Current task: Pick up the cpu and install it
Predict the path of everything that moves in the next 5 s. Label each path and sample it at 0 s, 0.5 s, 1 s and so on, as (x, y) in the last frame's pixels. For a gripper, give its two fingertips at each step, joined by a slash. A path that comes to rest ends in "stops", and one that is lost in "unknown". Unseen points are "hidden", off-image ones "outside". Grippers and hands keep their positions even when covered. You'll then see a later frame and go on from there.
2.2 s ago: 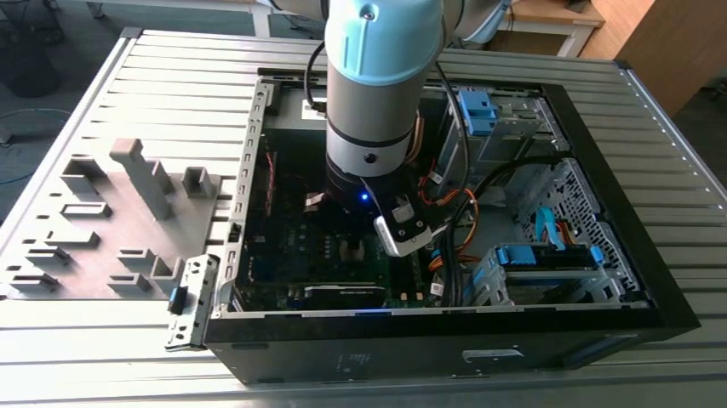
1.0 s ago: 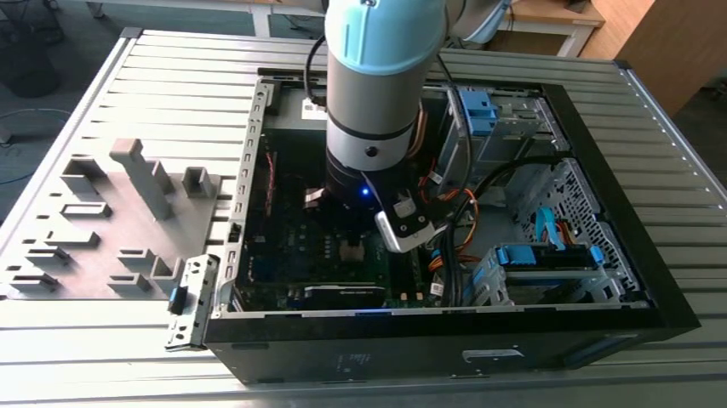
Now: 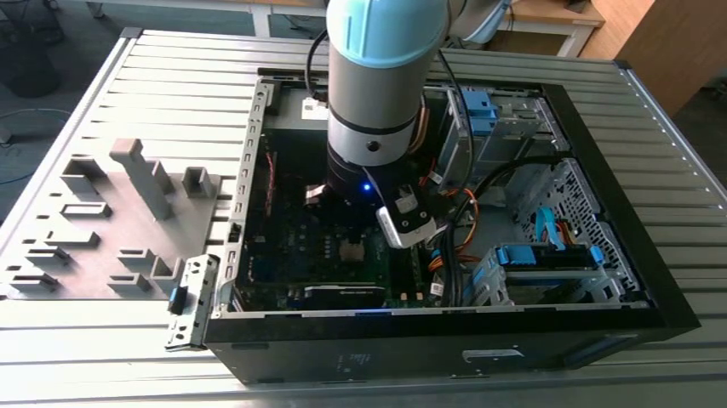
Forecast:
gripper: (356, 237)/(356, 237) (360, 233)/(360, 233) (365, 233)/(365, 233) (365, 233)/(365, 233) (369, 233)/(369, 233) stops

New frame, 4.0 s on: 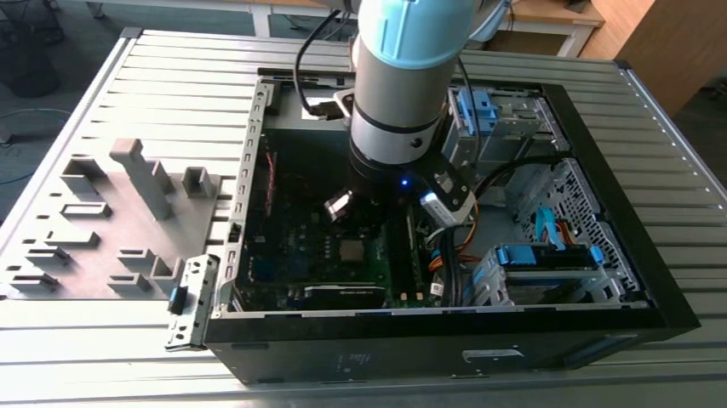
gripper: (372, 233)/(371, 233) (372, 232)/(371, 232) (372, 229)/(372, 229) (373, 226)/(372, 227) (373, 225)/(373, 226) (375, 225)/(375, 225) (381, 223)/(380, 223) (383, 220)/(383, 220) (383, 214)/(383, 214) stops

